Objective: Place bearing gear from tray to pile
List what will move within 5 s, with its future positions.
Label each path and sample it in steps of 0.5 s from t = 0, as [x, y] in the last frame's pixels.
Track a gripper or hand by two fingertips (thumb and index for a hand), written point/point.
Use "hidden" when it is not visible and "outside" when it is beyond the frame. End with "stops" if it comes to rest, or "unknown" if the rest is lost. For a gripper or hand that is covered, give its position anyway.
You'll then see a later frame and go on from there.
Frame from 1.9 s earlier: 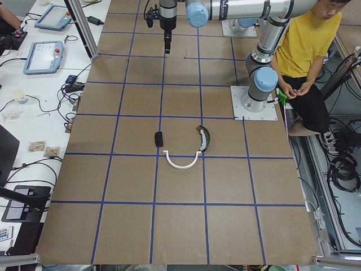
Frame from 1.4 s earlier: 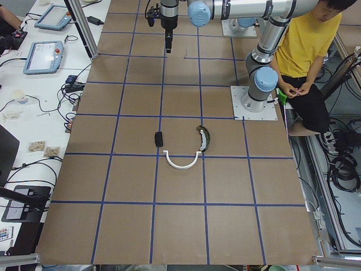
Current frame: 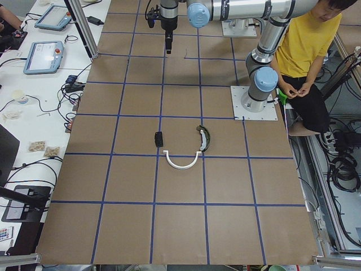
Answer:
robot's right gripper: outside outside outside outside outside outside outside outside outside [160, 38]/[160, 36] [173, 60]/[173, 58]

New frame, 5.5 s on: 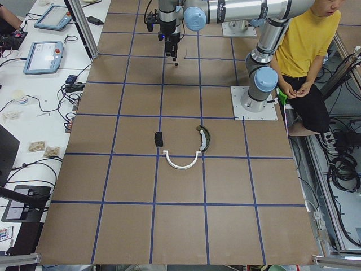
small black bearing gear: [177, 64] [177, 65] [177, 65] [177, 65] [177, 66] [177, 66] [175, 67] [168, 69] [163, 79] [160, 103] [164, 121]
robot's left gripper: [170, 60]/[170, 48] [167, 63]/[168, 53] [170, 63]/[172, 53] [174, 65]/[175, 56] [175, 68]/[176, 59] [176, 69]/[177, 61] [178, 68]/[178, 65] [174, 68]/[175, 65] [162, 77]/[162, 74] [159, 104]/[158, 100] [170, 133]/[169, 129]
robot's right gripper: [166, 53]/[168, 48] [156, 12]/[156, 6] outside outside outside outside outside outside outside outside outside

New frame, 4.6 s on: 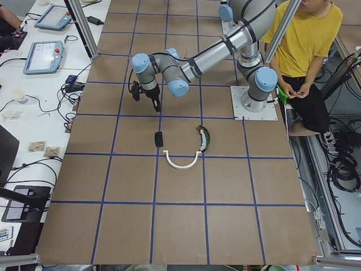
small black bearing gear: [159, 110] [166, 126] [173, 142] [177, 147] stops
small black bearing gear: hidden hidden [164, 47] [166, 52] [168, 58] [169, 61] [170, 63] [170, 65] stops
robot's left gripper: [161, 113]/[160, 109] [173, 140]/[172, 135] [178, 146]/[177, 141] [179, 146]/[179, 140] [177, 146]/[176, 136] [158, 122]/[160, 108] [155, 84]/[156, 73] [164, 67]/[165, 57] [169, 67]/[170, 57] [170, 69]/[170, 60] [171, 68]/[171, 63]
robot's right gripper: outside outside [160, 29]/[160, 28] [166, 59]/[167, 57] [166, 52]/[168, 47] [159, 11]/[160, 4] outside outside stops

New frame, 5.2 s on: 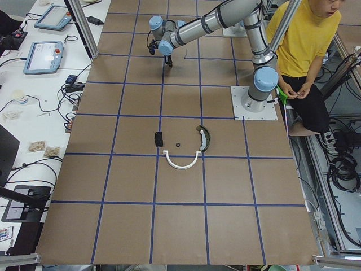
small black bearing gear: [171, 66] [163, 84] [156, 103] [165, 126] [172, 135] [176, 138] [179, 140] stops
hand on the left: [296, 94]/[295, 97] [297, 93]/[296, 96] [298, 92]/[298, 96] [298, 92]/[297, 96] [297, 93]/[296, 96] [296, 94]/[295, 97] [296, 94]/[295, 97] [297, 93]/[296, 96] [299, 90]/[298, 93] [308, 65]/[310, 66] [318, 39]/[322, 39]
robot's left gripper: [171, 67]/[171, 64] [162, 69]/[161, 66] [154, 100]/[154, 96] [169, 131]/[168, 128] [180, 140]/[179, 137] [180, 141]/[179, 137] [180, 141]/[179, 137] [178, 144]/[175, 132] [156, 115]/[156, 101] [152, 73]/[155, 62] [165, 56]/[167, 45]

